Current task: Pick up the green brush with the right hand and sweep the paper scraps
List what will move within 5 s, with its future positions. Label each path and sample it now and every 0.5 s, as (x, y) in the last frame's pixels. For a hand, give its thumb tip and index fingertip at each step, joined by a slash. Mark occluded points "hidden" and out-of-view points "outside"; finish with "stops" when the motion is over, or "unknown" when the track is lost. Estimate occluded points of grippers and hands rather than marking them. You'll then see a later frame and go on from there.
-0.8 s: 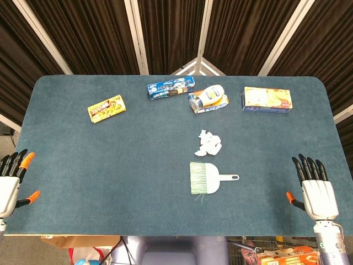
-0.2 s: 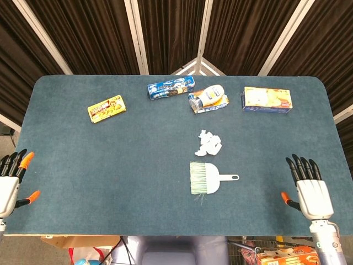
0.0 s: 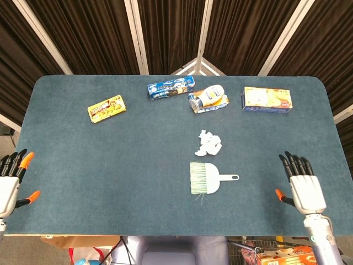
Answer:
green hand brush: (210, 178) (210, 178) (210, 178) (210, 178) (210, 178) (210, 178) (211, 178) (211, 174) (207, 160) (199, 150) (217, 139)
small crumpled paper scrap: (201, 152) (201, 152) (201, 152) (201, 152) (201, 152) (201, 152) (201, 152) (201, 152) hidden hidden (211, 149)
right robot hand: (276, 189)/(280, 155) (257, 187)/(253, 162) (240, 189)/(237, 171) (235, 182)/(234, 169) (232, 182)/(231, 170) (230, 182)/(229, 171) (229, 181)/(228, 170) (230, 174)/(229, 164) (227, 161)/(226, 151) (219, 151)/(217, 141) (234, 142)/(233, 129)

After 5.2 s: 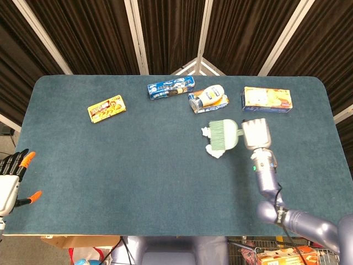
green hand brush: (228, 134) (245, 123) (208, 140) (208, 145) (237, 129) (227, 130) (209, 145) (232, 141) (252, 135) (236, 158) (221, 181)
large crumpled paper scrap: (208, 132) (207, 131) hidden (211, 128) (220, 121) (223, 118) stops
small crumpled paper scrap: (211, 149) (192, 149) (192, 149) hidden (206, 132) hidden (206, 129) stops
long bent paper scrap: (217, 151) (210, 149) (210, 149) hidden (212, 150) (212, 150) hidden (232, 146) (242, 148) (248, 149) (248, 149)
right robot hand: (245, 137)/(244, 124) (261, 126)/(260, 113) (223, 140)/(221, 128) (220, 145)/(218, 133) (249, 131)/(249, 116) (241, 130)/(240, 117) (222, 144)/(220, 132) (242, 142)/(241, 129) (268, 136)/(266, 123) (256, 158)/(254, 144) (239, 179)/(233, 160)

